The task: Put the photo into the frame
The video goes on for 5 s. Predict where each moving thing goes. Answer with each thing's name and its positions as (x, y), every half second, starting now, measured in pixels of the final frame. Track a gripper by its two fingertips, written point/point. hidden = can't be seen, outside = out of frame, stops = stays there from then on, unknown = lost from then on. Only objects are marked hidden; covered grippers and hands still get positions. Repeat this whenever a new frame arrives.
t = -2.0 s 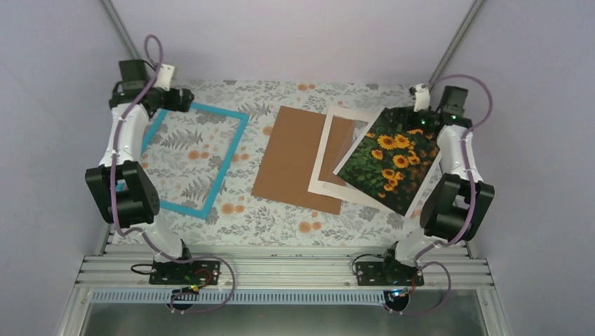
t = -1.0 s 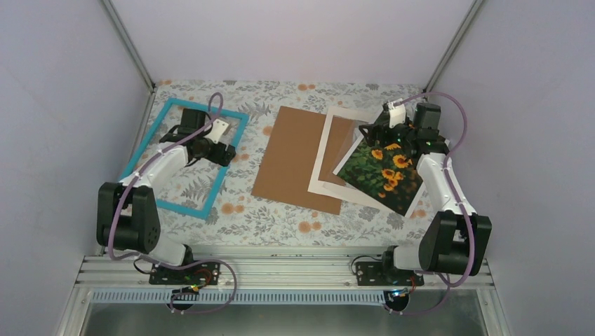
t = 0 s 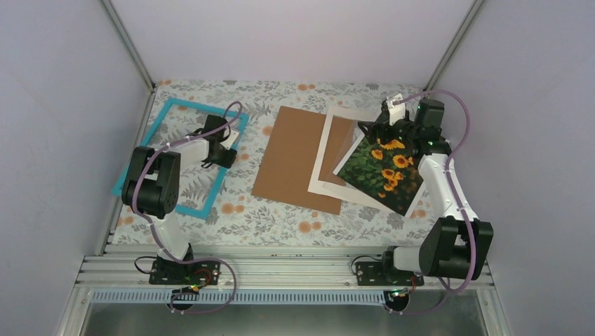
blue and wood picture frame: (184, 154) (187, 145) (214, 115) (244, 111) (242, 114) (243, 114) (246, 115) (253, 120) (253, 110) (255, 112) (260, 117)
robot's left gripper: (224, 157)/(233, 160) (227, 150)/(232, 152) (237, 111)/(242, 114) (265, 129)/(268, 133) (265, 133)/(268, 137) (267, 135)/(270, 140) (267, 139)/(269, 145) (237, 107)/(252, 144) (240, 128)/(246, 155) (237, 125)/(240, 140) (242, 129)/(243, 136)
robot's right gripper: (358, 123)/(382, 109) (347, 122)/(366, 103) (328, 110)/(339, 78) (295, 117)/(292, 95) (294, 113)/(289, 98) (298, 121)/(291, 105) (299, 113)/(297, 110) (302, 119)/(301, 114) (302, 112)/(301, 106) (305, 119)/(305, 113) (311, 123)/(311, 106)

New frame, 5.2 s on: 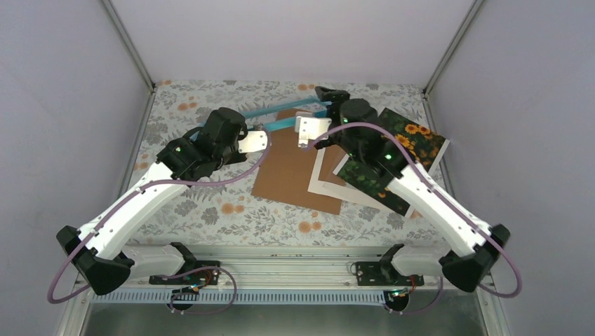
blue and wood picture frame: (262, 119) (226, 63) (218, 91) (211, 115) (214, 132) (219, 146) (224, 159) stops
brown backing board: (308, 159) (308, 159) (308, 159) (310, 161) (312, 163) (315, 164) stops
robot's left gripper: (240, 129)/(242, 135) (203, 80)/(209, 85) (183, 102)/(187, 103) (171, 123)/(173, 121) (168, 146)/(171, 143) (181, 158)/(184, 156) (162, 161)/(177, 159) (222, 128)/(239, 138) (303, 160)/(312, 168) (324, 171)/(332, 176) (326, 174)/(332, 177)
robot's right gripper: (314, 123)/(320, 89) (319, 121)/(339, 86) (344, 117)/(366, 91) (372, 129)/(393, 118) (368, 136)/(388, 126) (368, 137)/(387, 128) (367, 137)/(387, 128) (368, 153)/(388, 145) (395, 179)/(411, 174) (395, 193)/(409, 188) (396, 192)/(410, 186)

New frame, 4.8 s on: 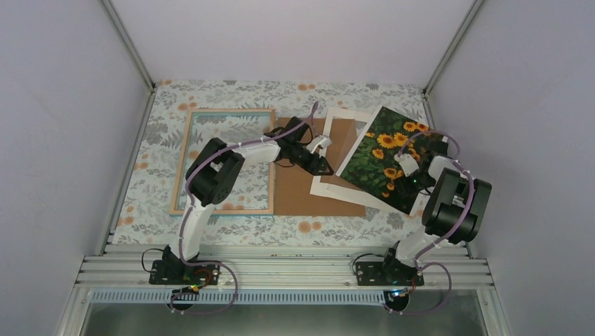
white mat border: (360, 159) (360, 159) (359, 158) (353, 154) (347, 150) stops
sunflower photo: (394, 158) (394, 158) (394, 158) (388, 155) (382, 154) stops
clear glazing sheet: (379, 158) (379, 158) (377, 158) (357, 157) (332, 156) (299, 160) (293, 161) (292, 159) (295, 157) stops
robot's left gripper: (326, 170)/(333, 174) (327, 178)/(332, 180) (333, 181)/(335, 182) (330, 170)/(331, 170) (289, 158)/(289, 158) (259, 169)/(259, 169) (254, 173)/(256, 173) (252, 161)/(260, 159) (267, 151)/(272, 150) (276, 147)/(280, 147) (280, 141)/(280, 141)
robot's right gripper: (396, 192)/(410, 186) (395, 192)/(409, 187) (394, 192)/(408, 187) (391, 191)/(407, 184) (388, 193)/(404, 186) (368, 179)/(381, 169) (331, 179)/(340, 169) (329, 181)/(337, 170) stops

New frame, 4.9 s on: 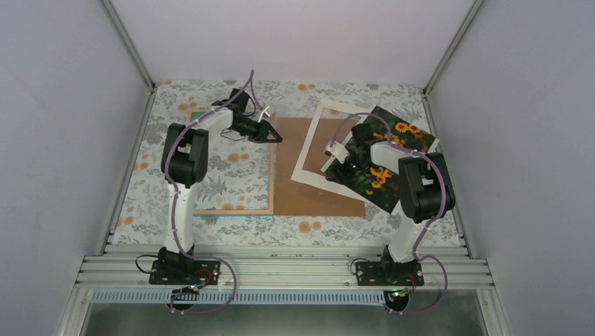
clear glazing sheet: (298, 154) (276, 154) (257, 158) (248, 159) (241, 161) (236, 161) (234, 161) (232, 161) stops
robot's left gripper: (281, 141)/(282, 140) (253, 141)/(253, 141) (232, 156)/(232, 156) (223, 164)/(223, 163) (215, 162)/(216, 162) (210, 162)/(211, 162) (207, 160)/(208, 159) stops
robot's right gripper: (327, 179)/(336, 168) (322, 162)/(333, 149) (312, 153)/(322, 146) (307, 152)/(316, 151) stops

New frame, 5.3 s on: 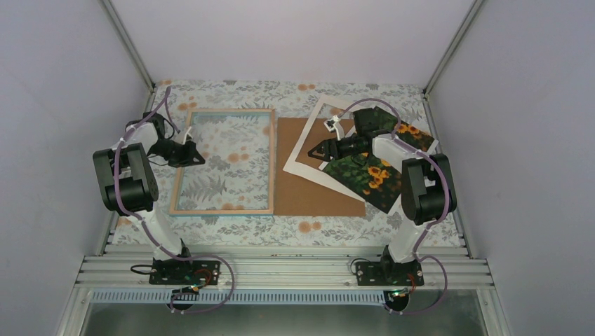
robot's left gripper: (203, 162)/(204, 162) (203, 163)/(203, 163) (200, 164)/(200, 164) (198, 164)/(199, 164) (198, 165)/(198, 165) (197, 166)/(197, 166) (196, 166)/(196, 166) (196, 166)/(196, 166) (192, 168)/(197, 167) (182, 166)/(198, 165) (175, 160)/(194, 162)

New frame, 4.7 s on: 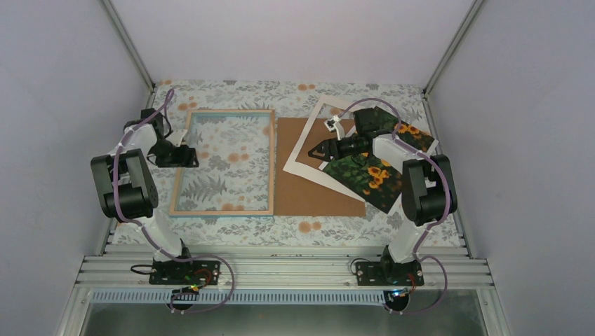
robot's left gripper: (178, 165)/(198, 165) (181, 159)/(199, 165) (229, 114)/(243, 126) (251, 119)/(264, 130) (249, 124)/(262, 136) (255, 130)/(267, 143) (252, 132)/(263, 145) (198, 157)/(210, 172) (186, 182)/(196, 198) (219, 143)/(229, 162) (280, 161)/(280, 184)
robot's right gripper: (309, 154)/(318, 151) (304, 158)/(313, 153) (303, 159)/(312, 154) (305, 158)/(315, 153) (306, 157)/(316, 152) (306, 157)/(316, 152) (307, 157)/(317, 152) (308, 159)/(318, 153) (308, 161)/(318, 154) (321, 160)/(332, 154) (338, 155)/(350, 149)

